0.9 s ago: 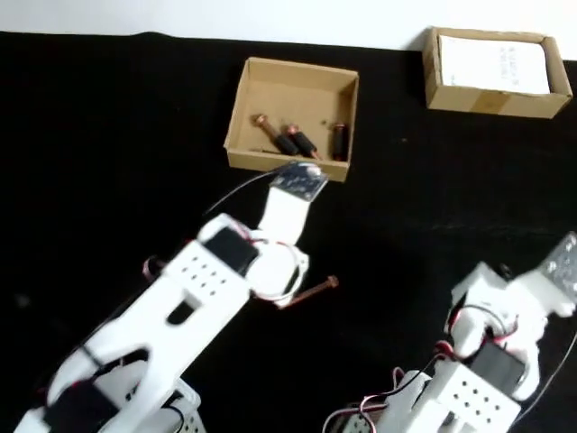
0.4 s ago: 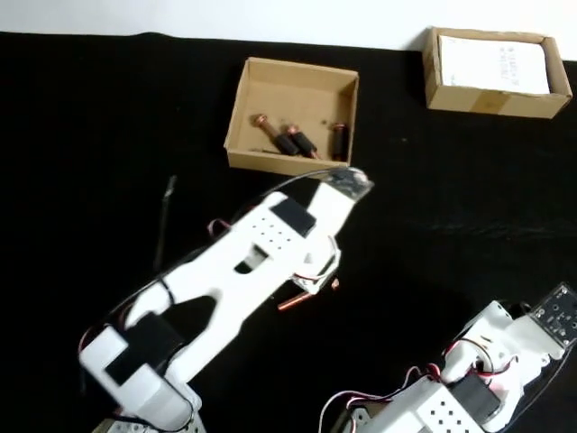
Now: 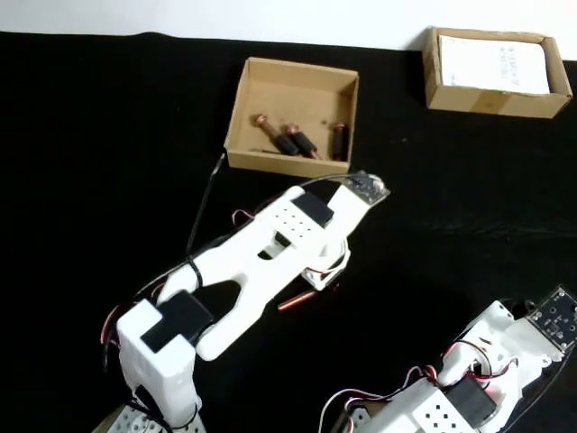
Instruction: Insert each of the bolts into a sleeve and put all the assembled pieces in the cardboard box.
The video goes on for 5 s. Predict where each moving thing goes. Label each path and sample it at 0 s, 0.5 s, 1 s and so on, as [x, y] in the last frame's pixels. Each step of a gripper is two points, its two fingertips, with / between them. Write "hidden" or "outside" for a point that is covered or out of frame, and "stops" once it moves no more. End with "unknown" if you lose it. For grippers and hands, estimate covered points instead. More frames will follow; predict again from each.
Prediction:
copper bolt: [309, 293] [309, 293] [315, 258] [303, 233] [298, 222] [342, 175] [383, 185] [379, 193] [380, 200] [385, 206] [389, 213]
black sleeve: [512, 309] [512, 309] [510, 307] [440, 288] [427, 267] [370, 246] [368, 243] [368, 243] [372, 239] [379, 232] [387, 225]
left gripper: [316, 277]/[331, 292] [321, 284]/[326, 290] [325, 243]/[332, 249] [307, 207]/[317, 212] [291, 214]/[305, 219] [337, 168]/[351, 171] [379, 178]/[393, 184] [375, 185]/[389, 191] [348, 201]/[365, 208] [307, 224]/[327, 231] [265, 246]/[289, 254]
right gripper: [505, 303]/[518, 315] [505, 303]/[518, 315] [502, 302]/[517, 313] [430, 285]/[448, 292] [417, 266]/[436, 270] [360, 248]/[379, 246] [359, 244]/[378, 243] [359, 244]/[378, 243] [363, 239]/[382, 238] [369, 231]/[389, 231] [376, 222]/[396, 223]

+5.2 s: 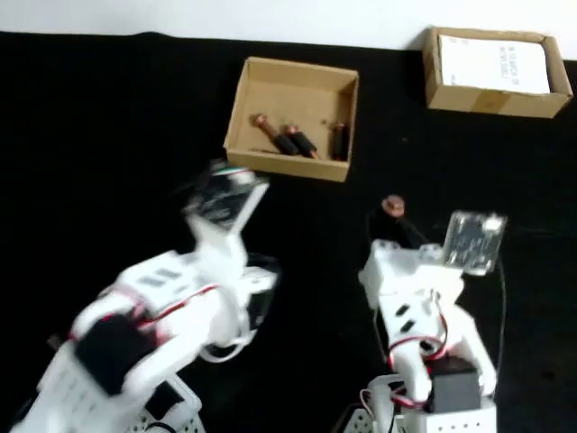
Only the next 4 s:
copper bolt: [391, 216] [364, 166] [340, 153] [332, 150] [327, 146] [322, 142] stops
black sleeve: [389, 223] [362, 173] [339, 159] [332, 156] [328, 155] [324, 153] stops
left gripper: [249, 255]/[274, 263] [195, 251]/[214, 253] [183, 246]/[197, 246] [182, 247]/[196, 247] [183, 249]/[196, 249] [183, 251]/[196, 251] [181, 265]/[193, 266] [179, 282]/[190, 283] [177, 299]/[188, 300]
right gripper: [379, 218]/[398, 220] [353, 172]/[371, 171] [331, 158]/[348, 157] [331, 153]/[348, 152] [335, 148]/[353, 147] [339, 144]/[358, 143] [357, 177]/[374, 176] [379, 220]/[394, 219] [401, 262]/[413, 262]

